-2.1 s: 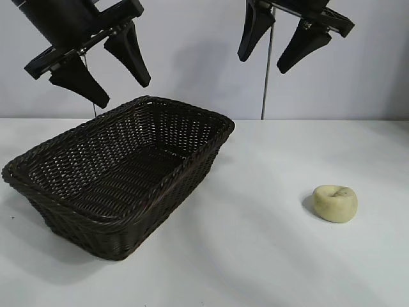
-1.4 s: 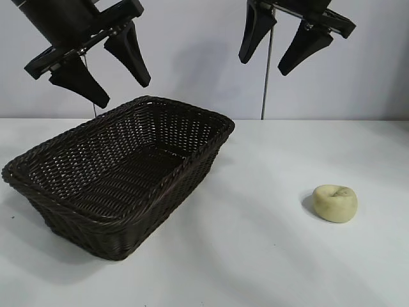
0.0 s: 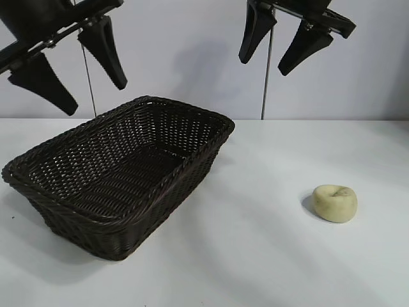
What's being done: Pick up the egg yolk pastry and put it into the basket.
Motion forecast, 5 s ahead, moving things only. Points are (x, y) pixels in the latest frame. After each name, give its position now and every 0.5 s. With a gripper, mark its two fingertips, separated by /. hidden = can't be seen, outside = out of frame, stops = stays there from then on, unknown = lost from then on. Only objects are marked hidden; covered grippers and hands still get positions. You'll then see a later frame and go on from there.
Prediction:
dark wicker basket: (119, 175) (119, 175) (119, 175) (119, 175) (125, 172) (142, 162) (158, 153) (167, 161) (161, 181) (165, 183) (165, 183)
robot's left gripper: (92, 116)/(126, 99) (22, 165)/(66, 144) (13, 211)/(54, 181) (22, 233)/(60, 203) (43, 252)/(61, 237) (56, 241)/(63, 235) (63, 195)/(71, 190) (86, 167)/(93, 165) (90, 183)/(96, 181) (94, 184)/(102, 183) (82, 188)/(111, 181)

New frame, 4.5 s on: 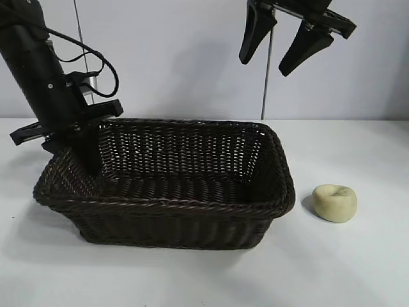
robot's left gripper: (94, 184)/(103, 182) (82, 188)/(111, 181) (67, 134)/(98, 127) (88, 81)/(119, 64) (99, 76)/(129, 56) (99, 76)/(129, 56) (99, 76)/(129, 56) (101, 73)/(130, 53) stops
robot's right gripper: (245, 71)/(272, 79) (245, 71)/(272, 79) (252, 77)/(279, 85) (254, 79)/(281, 86) (254, 79)/(281, 86) (275, 110)/(303, 113) (335, 109)/(366, 112) (348, 142)/(380, 145) (339, 165)/(370, 169) (333, 182)/(364, 187) (322, 212)/(349, 217)

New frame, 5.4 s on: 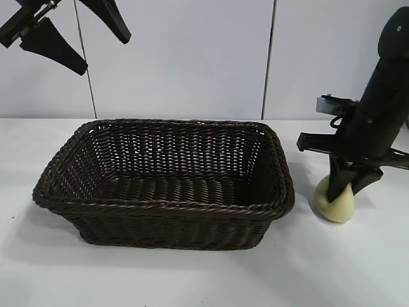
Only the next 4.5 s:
pale yellow egg yolk pastry: (334, 199) (338, 134) (298, 101) (229, 110) (206, 139) (195, 173) (190, 191) stops
robot's right gripper: (334, 213)/(338, 214) (336, 141)/(339, 142) (312, 107)/(315, 108) (224, 117)/(227, 117) (189, 154)/(191, 154) (175, 158)/(202, 160) (190, 153)/(225, 157) (247, 99)/(281, 107) (247, 91)/(281, 99) (246, 90)/(281, 99)

